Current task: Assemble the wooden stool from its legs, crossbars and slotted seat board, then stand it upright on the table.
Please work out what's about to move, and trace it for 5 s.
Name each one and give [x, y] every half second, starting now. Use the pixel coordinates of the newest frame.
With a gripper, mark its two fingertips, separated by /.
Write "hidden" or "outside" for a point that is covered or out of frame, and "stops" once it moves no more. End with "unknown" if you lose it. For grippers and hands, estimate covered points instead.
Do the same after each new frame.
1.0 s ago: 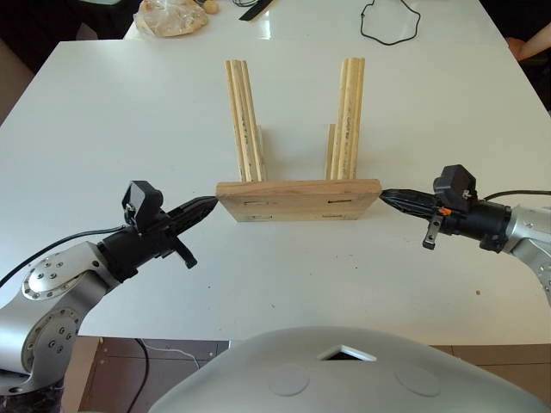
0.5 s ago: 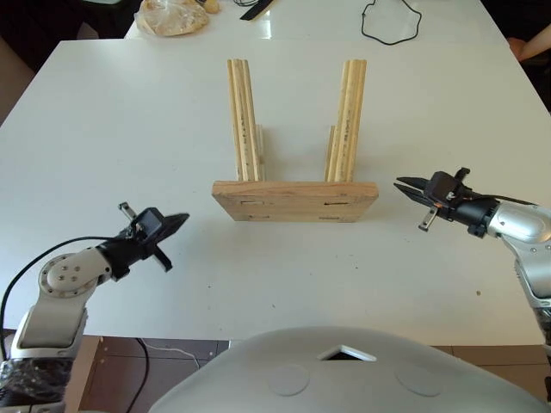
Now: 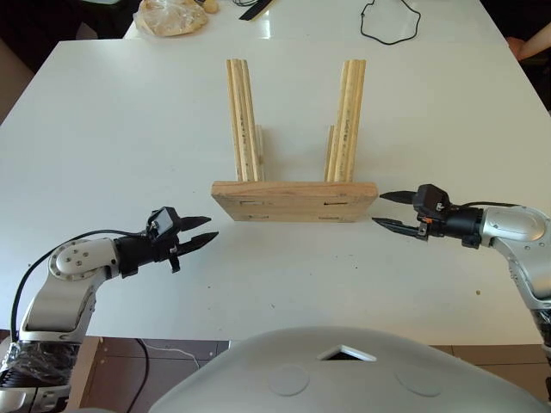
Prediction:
wooden stool: [296, 159] [296, 159] [298, 155] [301, 150] [299, 136] [276, 87] [272, 64] [283, 76] [275, 77] [268, 77] [262, 77]
left gripper: [211, 219]/[219, 232] [227, 203]/[236, 225] [234, 195]/[242, 217] [238, 189]/[245, 208] [235, 170]/[240, 183] [206, 98]/[205, 91] [197, 58]/[194, 36] [200, 65]/[199, 37] [180, 78]/[182, 50] [164, 108]/[176, 85] [148, 138]/[170, 120]
right gripper: [379, 195]/[371, 219] [363, 197]/[360, 226] [362, 194]/[359, 221] [365, 190]/[361, 211] [365, 174]/[360, 186] [352, 104]/[350, 98] [352, 65]/[354, 43] [376, 70]/[382, 40] [395, 77]/[397, 50] [405, 88]/[393, 70] [415, 99]/[388, 89]

